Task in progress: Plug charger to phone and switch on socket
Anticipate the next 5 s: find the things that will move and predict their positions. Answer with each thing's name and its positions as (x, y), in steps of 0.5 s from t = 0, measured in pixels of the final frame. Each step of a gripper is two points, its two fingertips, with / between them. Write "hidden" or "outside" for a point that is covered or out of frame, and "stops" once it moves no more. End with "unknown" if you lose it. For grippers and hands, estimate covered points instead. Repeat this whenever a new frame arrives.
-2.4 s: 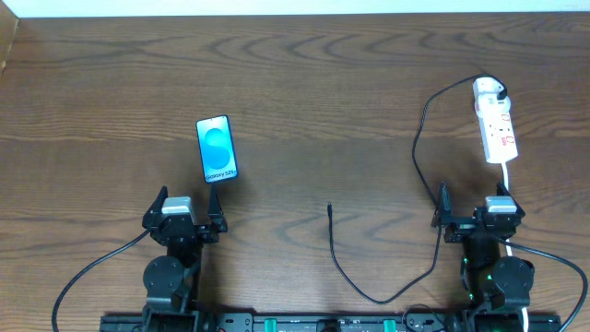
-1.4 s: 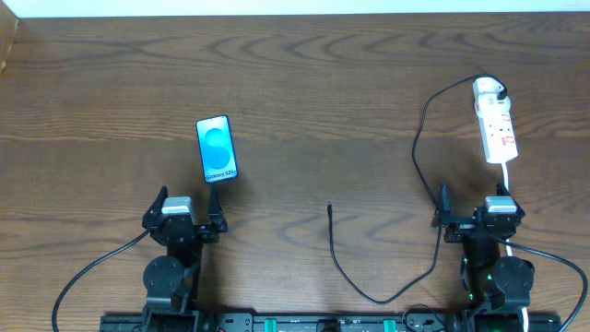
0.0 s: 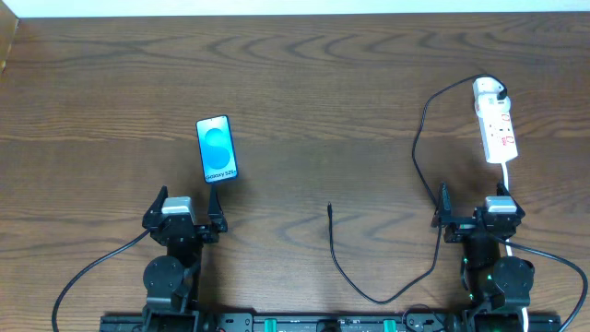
robot's left gripper: (168, 189)/(212, 186) (168, 189)/(212, 186) (168, 189)/(212, 186) (168, 189)/(212, 186) (168, 189)/(212, 186) (168, 189)/(212, 186) (166, 188)/(211, 186) (159, 160)/(206, 157) (155, 127)/(204, 124) (152, 107)/(202, 104) (159, 103)/(207, 100)

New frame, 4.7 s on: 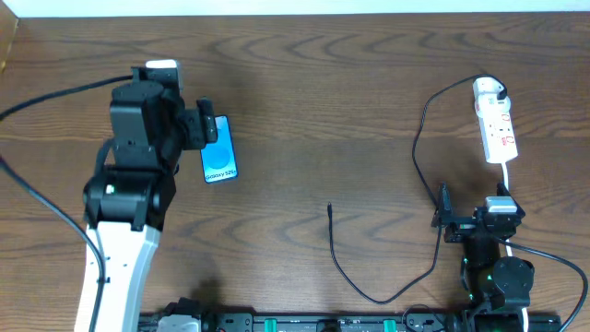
robot's left gripper: (156, 106)/(205, 103) (162, 103)/(209, 98) (162, 118)/(203, 108) (173, 117)/(198, 110) (166, 127)/(211, 113) (183, 140)/(223, 127) (196, 148)/(234, 135) (196, 146)/(235, 135) (195, 144)/(233, 133) (193, 145)/(231, 132) (195, 151)/(233, 139)

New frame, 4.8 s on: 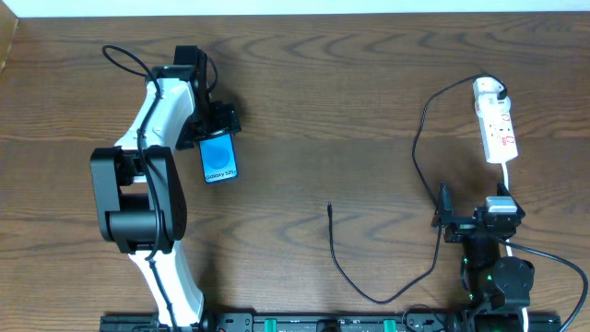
robot's left gripper: (194, 145)/(233, 133) (195, 152)/(233, 140) (197, 156)/(234, 143) (195, 158)/(233, 146) (195, 157)/(233, 146) (197, 155)/(235, 147) (197, 154)/(234, 146) (197, 154)/(235, 146) stops

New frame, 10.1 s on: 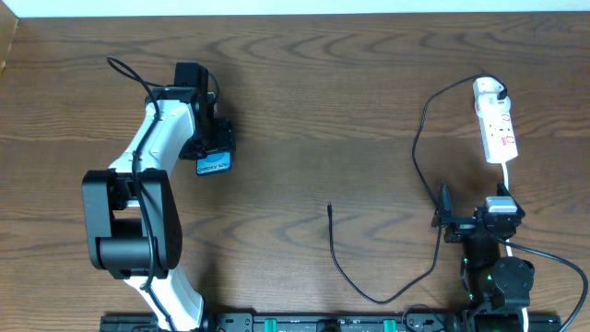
robot's left gripper: (200, 152)/(229, 148) (204, 158)/(232, 153) (205, 160)/(233, 155) (205, 160)/(233, 155) (202, 161)/(238, 155) (202, 161)/(239, 154) (201, 155)/(239, 149) (201, 155)/(239, 150) (201, 155)/(239, 150) (198, 156)/(236, 151) (205, 154)/(243, 151)

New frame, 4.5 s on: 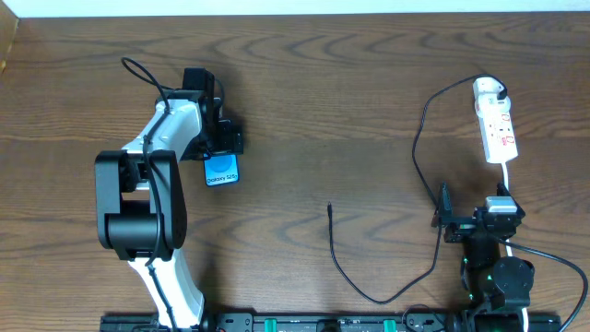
robot's left gripper: (198, 156)/(236, 151) (205, 154)/(243, 151) (205, 155)/(244, 152) stops

